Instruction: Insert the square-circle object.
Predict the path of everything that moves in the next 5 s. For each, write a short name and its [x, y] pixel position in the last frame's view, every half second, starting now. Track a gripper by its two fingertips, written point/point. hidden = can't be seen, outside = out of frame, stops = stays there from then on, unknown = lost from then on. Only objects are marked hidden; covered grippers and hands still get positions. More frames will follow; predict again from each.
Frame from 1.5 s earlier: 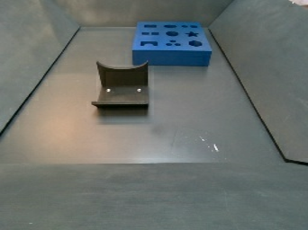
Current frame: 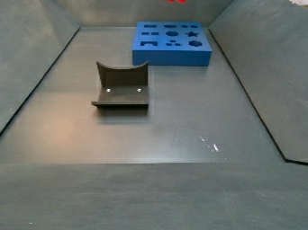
red square-circle peg: [177, 0] [178, 1] [179, 1] [182, 2] [185, 4] [188, 5] [189, 8] [191, 11] [191, 12] [190, 15] [188, 17]
robot gripper: outside outside outside outside outside [180, 2]/[199, 2] [180, 6]/[200, 6] [182, 8]/[201, 8] [182, 10]/[201, 10] [181, 13]/[199, 13] [179, 16]/[197, 16]

